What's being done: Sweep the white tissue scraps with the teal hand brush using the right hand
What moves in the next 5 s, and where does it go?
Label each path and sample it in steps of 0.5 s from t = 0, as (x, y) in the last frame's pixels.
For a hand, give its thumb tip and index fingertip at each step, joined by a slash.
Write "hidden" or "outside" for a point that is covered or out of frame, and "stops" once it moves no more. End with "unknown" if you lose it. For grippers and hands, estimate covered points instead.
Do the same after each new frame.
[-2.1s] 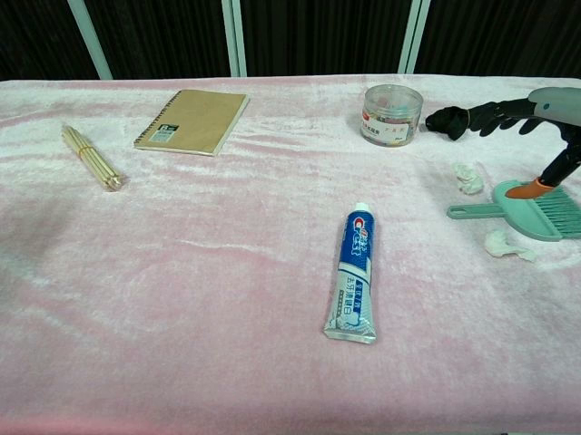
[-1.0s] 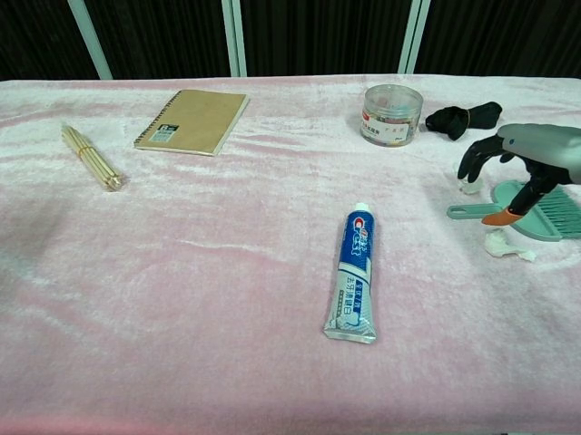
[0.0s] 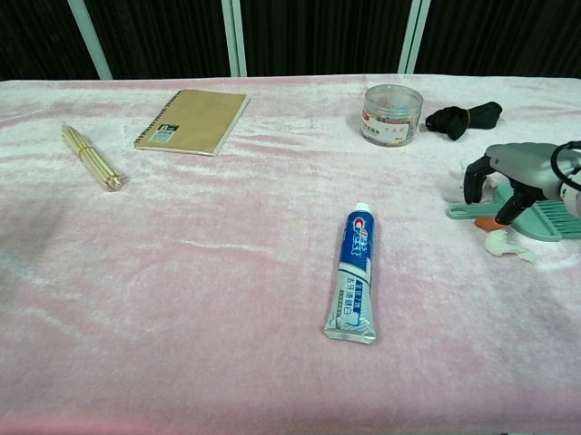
teal hand brush: (530, 211) (531, 212) (530, 212) (525, 204) (533, 188) (562, 186) (543, 216) (504, 215) (474, 151) (468, 112) (481, 153)
white tissue scrap: (506, 246) (506, 246) (505, 245) (503, 244) (503, 243) (503, 243) (503, 243) (496, 240) (477, 225) (466, 210) (467, 210)
right robot hand: (475, 222)/(468, 203) (479, 220)/(475, 205) (476, 221)/(472, 205) (470, 208)/(467, 193) (482, 187)/(479, 172) (520, 178)/(517, 165) (498, 190)/(500, 176) (465, 177)/(469, 162) (450, 104)/(457, 90) (447, 65)/(457, 52) (446, 117)/(450, 105)

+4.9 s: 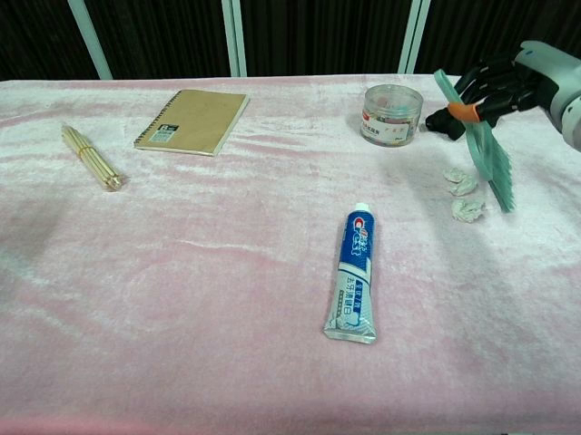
teal hand brush: (481, 145) (479, 183) (449, 148) (409, 100) (453, 102) (461, 149) (418, 154) (388, 131) (378, 91) (453, 117) (505, 156)
white tissue scrap: (460, 182) (460, 182) (451, 175) (397, 172) (407, 160) (403, 161) (401, 162) (392, 160) (362, 160) stops
white tissue scrap: (468, 210) (467, 210) (448, 202) (397, 204) (390, 209) (390, 209) (390, 209) (380, 211) (379, 207) stops
right robot hand: (448, 108)/(453, 95) (441, 156)/(440, 142) (429, 105)/(434, 93) (414, 43)/(419, 43) (447, 47)/(454, 36) (429, 116)/(432, 102) (393, 116)/(398, 102) (379, 83)/(387, 74) (390, 21)/(399, 23) (433, 81)/(436, 68) (461, 146)/(458, 129)

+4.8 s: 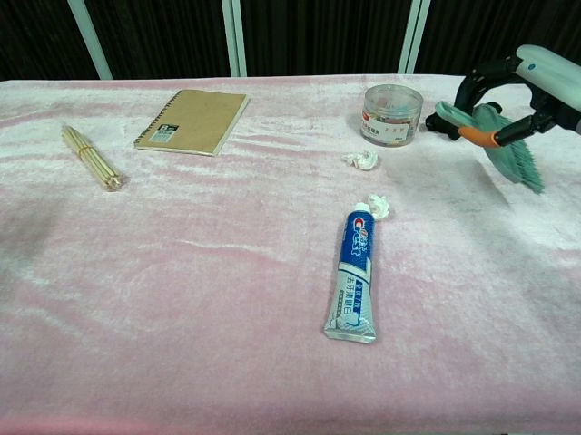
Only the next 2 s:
teal hand brush: (499, 145) (511, 169) (512, 194) (499, 212) (499, 211)
right robot hand: (458, 130)/(456, 113) (463, 164)/(460, 148) (462, 194)/(458, 176) (456, 200)/(448, 170) (462, 186)/(451, 138)

